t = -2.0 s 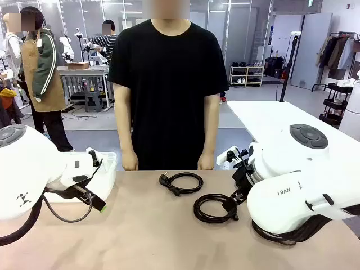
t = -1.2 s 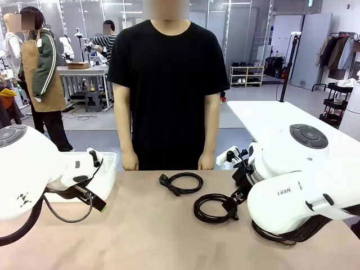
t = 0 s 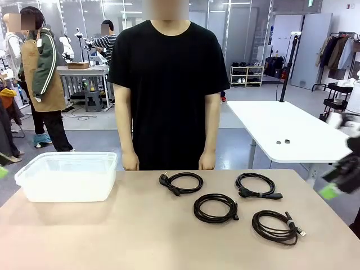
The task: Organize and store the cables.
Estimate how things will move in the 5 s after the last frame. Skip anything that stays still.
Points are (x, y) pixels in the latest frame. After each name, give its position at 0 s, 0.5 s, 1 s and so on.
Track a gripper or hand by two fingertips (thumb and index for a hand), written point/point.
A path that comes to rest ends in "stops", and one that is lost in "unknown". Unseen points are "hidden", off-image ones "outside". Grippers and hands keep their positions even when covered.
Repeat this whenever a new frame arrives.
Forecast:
coiled black power cable: (182, 183) (182, 183) (182, 183) (183, 185) (181, 175) (180, 141) (206, 116) (228, 110) (235, 107) hidden hidden
hand on the left: (138, 170)/(134, 174) (137, 170)/(133, 174) (133, 169)/(129, 174) (125, 167)/(121, 170) (126, 169)/(122, 173) (158, 150)/(154, 157) (219, 104)/(221, 112) (246, 103)/(248, 110) (260, 108)/(259, 115) (265, 115)/(262, 122) outside
hand on the right: (200, 169)/(204, 172) (198, 169)/(202, 172) (176, 160)/(178, 164) (165, 179)/(174, 182) (165, 168)/(172, 173) (176, 134)/(182, 135) (213, 108)/(219, 113) (236, 100)/(241, 105) (241, 98)/(247, 102) outside outside
robot's left gripper: (1, 177)/(6, 164) outside outside stops
robot's right gripper: (326, 181)/(323, 195) outside outside outside outside outside (351, 186)/(351, 202) (293, 189)/(297, 206) (286, 193)/(289, 209) (284, 193)/(287, 209) (270, 188)/(272, 204)

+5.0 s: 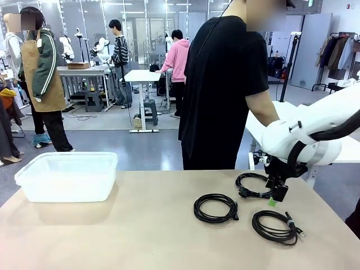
coiled black power cable: hidden (253, 104) (252, 104) (246, 105) (240, 106) (226, 105) hidden hidden (226, 109) (222, 112) (214, 113)
coiled black power cable: (257, 186) (257, 186) (257, 186) (258, 185) (258, 183) (241, 169) (186, 181) (180, 193) (174, 205) (171, 210) (171, 210)
hand on the left: outside (267, 96)/(268, 102) (255, 94)/(258, 90) (250, 96)/(251, 92) (245, 98)/(245, 93) (231, 97)/(231, 94) outside outside (227, 103)/(229, 102) (219, 103)/(222, 103) (210, 103)/(215, 102)
hand on the right: outside (247, 92)/(255, 93) (249, 90)/(257, 91) (244, 92)/(252, 93) (238, 93)/(247, 94) (228, 92)/(235, 91) outside outside (229, 101)/(231, 105) (224, 103)/(227, 106) (217, 101)/(219, 105)
robot's left gripper: outside outside outside outside outside outside outside outside outside outside (35, 182)/(35, 172)
robot's right gripper: (270, 188)/(272, 204) (264, 185)/(267, 200) (260, 192)/(262, 199) (261, 193)/(262, 199) (261, 188)/(261, 191) (241, 172)/(240, 175) (186, 185)/(185, 188) (173, 211)/(172, 215) (173, 207)/(170, 220) (185, 197)/(180, 213) (225, 184)/(220, 202)

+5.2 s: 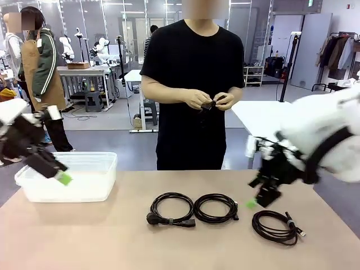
coiled black power cable: (210, 113) (212, 113) (213, 113) (213, 113) (215, 114) (216, 115) (215, 114) (215, 114) (217, 114) (215, 123) (214, 131)
coiled black power cable: (171, 210) (171, 210) (171, 210) (171, 210) (171, 210) (171, 210) (171, 210) (171, 210) (171, 210) (171, 209) (163, 190)
gray cable strap: (213, 103) (215, 103) (217, 103) (217, 104) (216, 102) (216, 99) (217, 97) (217, 99) (214, 105) (214, 118) (213, 132)
hand on the left: (207, 103)/(212, 101) (208, 103)/(214, 102) (209, 103)/(215, 102) (208, 104)/(215, 103) (210, 102)/(215, 101) (212, 101)/(215, 99) (212, 101)/(216, 100) (213, 103)/(216, 103) (213, 101)/(212, 109) (210, 113)/(207, 121) (206, 126)/(203, 133)
hand on the right: (214, 101)/(216, 104) (216, 101)/(218, 105) (218, 101)/(220, 105) (217, 102)/(219, 107) (216, 100)/(216, 105) (216, 97)/(214, 103) (216, 96)/(215, 101) (215, 98)/(216, 102) (214, 102)/(216, 107) (217, 116)/(212, 124) (219, 126)/(221, 130)
robot's left gripper: (63, 183)/(61, 171) (114, 191)/(109, 174) (153, 206)/(147, 185) (158, 210)/(153, 189) (157, 211)/(152, 190) (162, 224)/(156, 203) (172, 229)/(169, 208) (176, 229)/(175, 210) (174, 229)/(173, 217) (174, 223)/(174, 219) (168, 201)/(168, 198)
robot's right gripper: (248, 186)/(244, 205) (303, 188)/(306, 208) outside outside stops

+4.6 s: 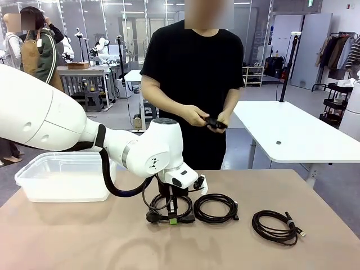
coiled black power cable: (214, 126) (214, 132) (224, 126) (231, 126) (233, 128) (218, 135) (189, 169) (165, 199) (164, 215) stops
coiled black power cable: (170, 209) (162, 185) (159, 181) (151, 167) (110, 145) (73, 155) (75, 161) (77, 168) (78, 181) stops
gray cable strap: (213, 122) (213, 135) (221, 134) (227, 135) (231, 134) (217, 142) (187, 174) (164, 204) (164, 227) stops
hand on the left: (209, 115)/(205, 124) (206, 128)/(203, 135) (214, 127)/(212, 135) (222, 127)/(220, 136) (219, 127)/(220, 138) (211, 128)/(205, 133) (181, 160)/(174, 163) (157, 188)/(148, 189) (155, 200)/(142, 204) (152, 184)/(142, 189) (155, 172)/(149, 178)
hand on the right: (218, 120)/(210, 128) (219, 127)/(223, 130) (227, 121)/(233, 123) (237, 116)/(240, 121) (241, 116)/(245, 122) (216, 121)/(215, 129) (209, 135)/(208, 142) (204, 147)/(203, 151) (210, 148)/(209, 152) (221, 151)/(222, 154) (231, 155)/(232, 158)
robot's left gripper: (174, 222)/(173, 218) (165, 195)/(165, 191) (161, 189)/(162, 185) (158, 180)/(159, 177) (108, 153)/(110, 150) (67, 161)/(69, 158) (68, 172)/(70, 169) (66, 172)/(74, 159) (61, 169)/(70, 154) stops

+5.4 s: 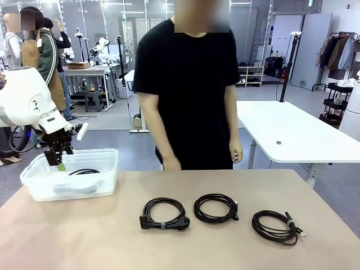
coiled black data cable: (216, 208) (216, 208) (216, 208) (216, 208) (214, 181) (211, 150) (195, 137) (204, 117) (219, 105) (227, 100) (228, 97)
hand on the left: (180, 172)/(174, 178) (175, 163)/(170, 168) (170, 155)/(167, 159) (165, 146)/(164, 150) (162, 153)/(160, 157) (160, 161)/(159, 166) (199, 130)/(200, 139) (200, 112)/(203, 119) (218, 99)/(221, 105) (230, 91)/(232, 96) (232, 84)/(232, 89)
hand on the right: (233, 160)/(235, 163) (231, 175)/(237, 177) (229, 190)/(240, 192) (227, 205)/(242, 207) (225, 180)/(234, 185) (221, 152)/(227, 158) (200, 136)/(205, 138) (209, 111)/(206, 118) (227, 100)/(225, 105) (235, 93)/(234, 98) (234, 88)/(233, 93)
robot's left gripper: (61, 170)/(70, 154) (56, 173)/(65, 158) (20, 179)/(33, 162) (10, 199)/(24, 177) (49, 209)/(62, 185) (109, 221)/(114, 196) (125, 221)/(128, 197) (123, 221)/(126, 196) (151, 222)/(147, 200) (165, 226)/(160, 204) (166, 234)/(163, 217)

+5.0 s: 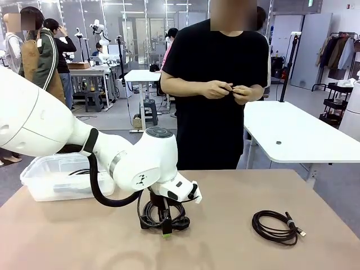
coiled black power cable: (164, 214) (164, 215) (161, 216) (156, 196) (154, 197) (130, 184) (101, 166) (72, 148) (76, 157) (78, 168) (79, 177)
coiled black data cable: (228, 97) (237, 103) (240, 103) (249, 105) (255, 108) (234, 110) (205, 111) (177, 111) (171, 111) (170, 113) (173, 115)
gray cable strap: (278, 142) (278, 142) (278, 142) (278, 142) hidden hidden hidden (171, 105) hidden hidden hidden
hand on the left: (232, 84)/(232, 89) (244, 92)/(244, 98) (262, 96)/(262, 102) (271, 134)/(275, 133) (266, 137)/(266, 141) (238, 125)/(237, 130) (204, 112)/(204, 117) (171, 99)/(172, 103) (171, 103)/(173, 108) (171, 107)/(174, 113) (170, 110)/(173, 115)
hand on the right: (234, 88)/(233, 93) (245, 94)/(244, 100) (246, 94)/(249, 100) (250, 100)/(256, 101) (255, 104)/(264, 105) (235, 106)/(241, 108) (207, 106)/(210, 110) (180, 107)/(179, 112) (175, 104)/(176, 110) (172, 105)/(174, 110) (172, 107)/(174, 112)
robot's left gripper: (166, 234)/(163, 217) (164, 233)/(163, 222) (162, 230)/(162, 226) (155, 208)/(155, 204) (151, 207)/(152, 203) (151, 206)/(153, 202) (115, 165)/(118, 161) (63, 159)/(66, 155) (62, 164)/(65, 161) (70, 165)/(73, 162) (66, 165)/(74, 153)

